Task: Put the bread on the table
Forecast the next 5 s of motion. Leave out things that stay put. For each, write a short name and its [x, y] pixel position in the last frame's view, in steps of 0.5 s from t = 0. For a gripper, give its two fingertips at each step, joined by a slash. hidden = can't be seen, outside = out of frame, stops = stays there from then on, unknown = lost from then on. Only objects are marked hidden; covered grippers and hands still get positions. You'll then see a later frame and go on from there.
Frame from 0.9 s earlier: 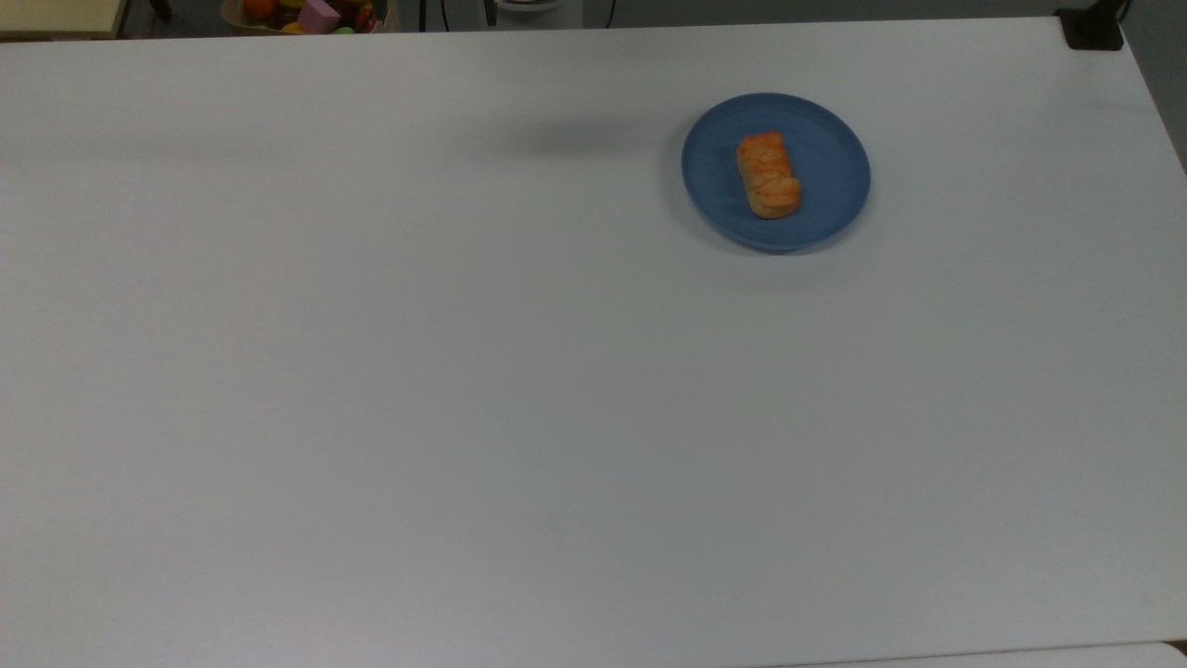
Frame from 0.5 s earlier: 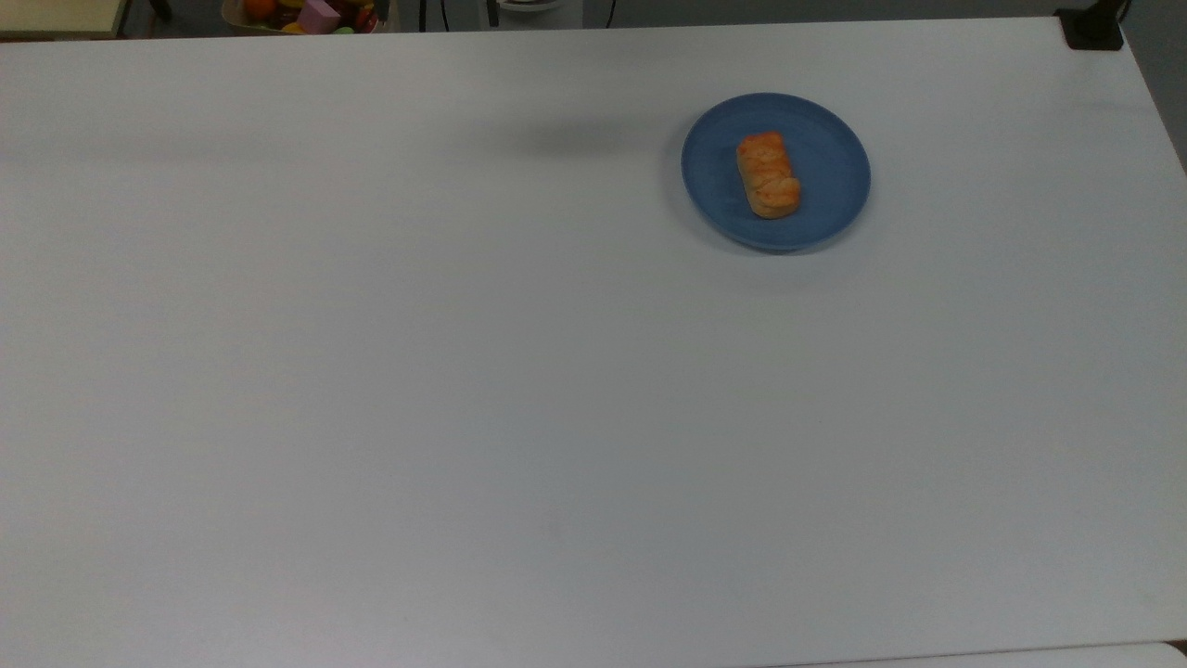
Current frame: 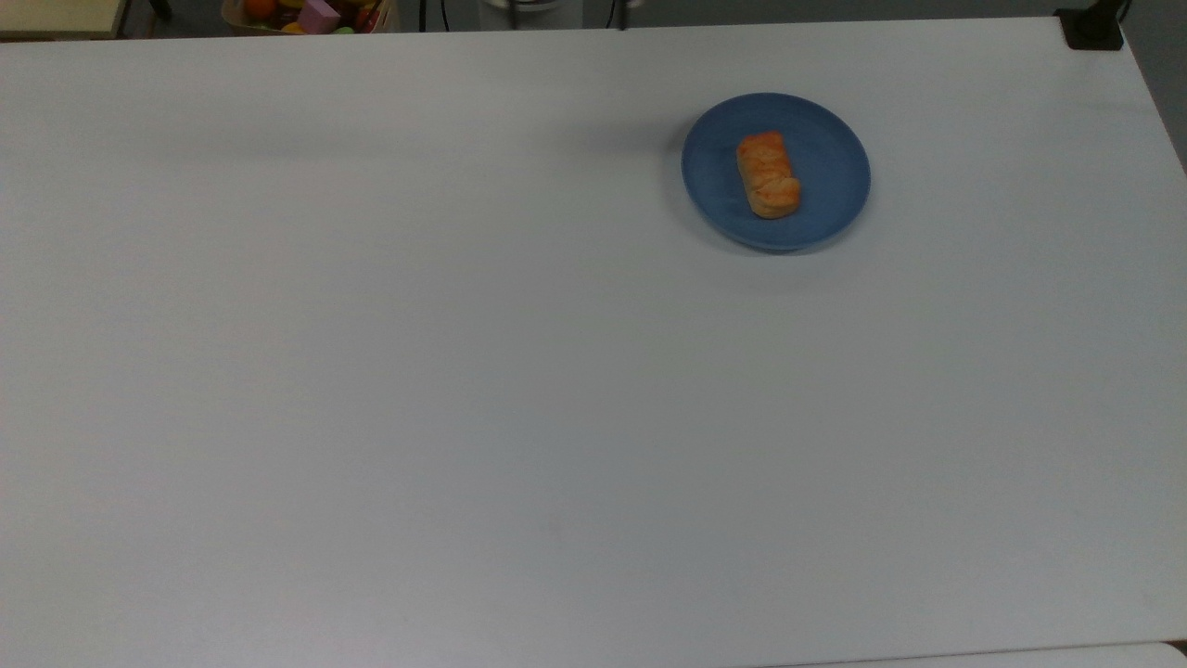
golden bread roll: [768, 174] [768, 174] [768, 174] [768, 174] [768, 174] [781, 171] [791, 226] [797, 306] [795, 340] stops
black two-finger gripper: [514, 30]/[623, 28] [680, 86]/[772, 81] [718, 141]/[801, 130] [732, 167]/[808, 158] [743, 169]/[791, 163] [762, 165]/[795, 161] [771, 218]/[806, 215] [775, 302]/[812, 297] [766, 337]/[827, 330] [748, 332]/[835, 325] [673, 246]/[771, 242]

